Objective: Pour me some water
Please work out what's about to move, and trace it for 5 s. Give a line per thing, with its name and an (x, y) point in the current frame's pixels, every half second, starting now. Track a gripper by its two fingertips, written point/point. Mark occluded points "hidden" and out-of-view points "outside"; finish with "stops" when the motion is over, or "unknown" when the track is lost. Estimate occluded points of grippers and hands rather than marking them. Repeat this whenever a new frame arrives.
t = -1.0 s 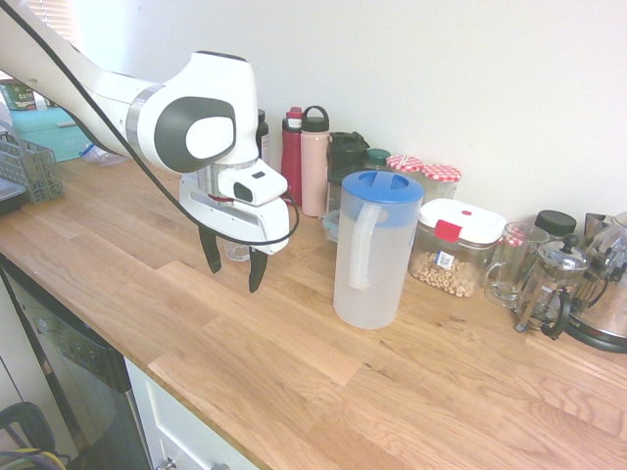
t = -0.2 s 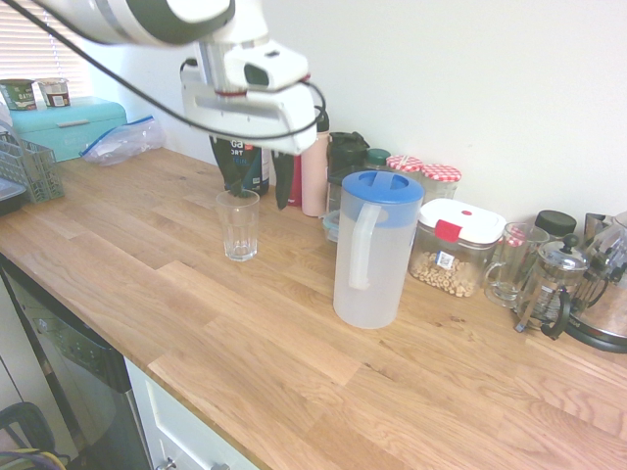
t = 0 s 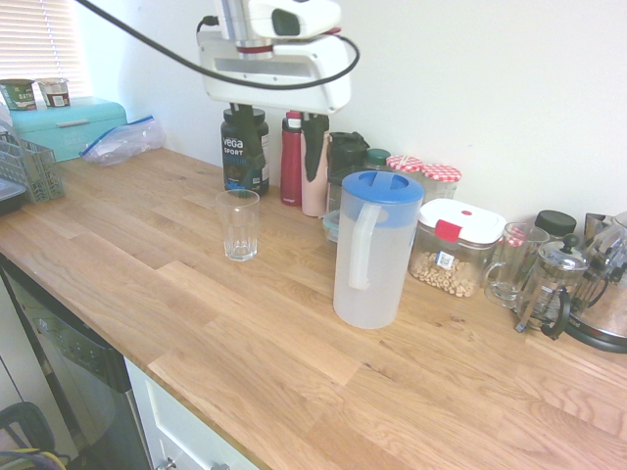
translucent pitcher with blue lid: (374, 248) (374, 248) (374, 248) (381, 246) (384, 244) (382, 242) (387, 226) (338, 188) (290, 174) (269, 186) (260, 202)
gripper: (307, 177)/(261, 166) (378, 201)/(325, 186) (397, 231)/(347, 215) (400, 244)/(352, 228) (387, 240)/(356, 230) (375, 235)/(362, 231) (374, 223)/(370, 222) (343, 153)/(338, 153) (288, 148)/(283, 148) (261, 150)/(257, 151) (258, 154)/(254, 155)

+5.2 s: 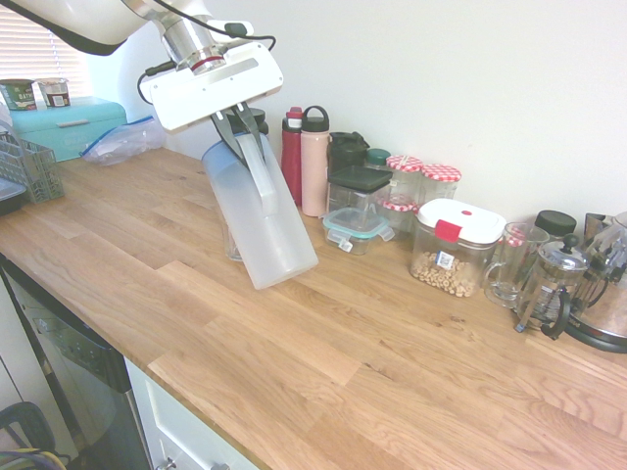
translucent pitcher with blue lid: (260, 209) (261, 212) (262, 215) (263, 217) (259, 212) (298, 206) (344, 199) (369, 210) (377, 229) (371, 245) (369, 244)
gripper: (259, 159)/(255, 161) (264, 162)/(260, 164) (264, 159)/(261, 161) (264, 157)/(260, 159) (265, 159)/(262, 161) (291, 146)/(287, 148) (363, 172)/(358, 172) (383, 206)/(379, 206) (384, 223)/(380, 224) (380, 238)/(376, 238) (388, 240)/(369, 240)

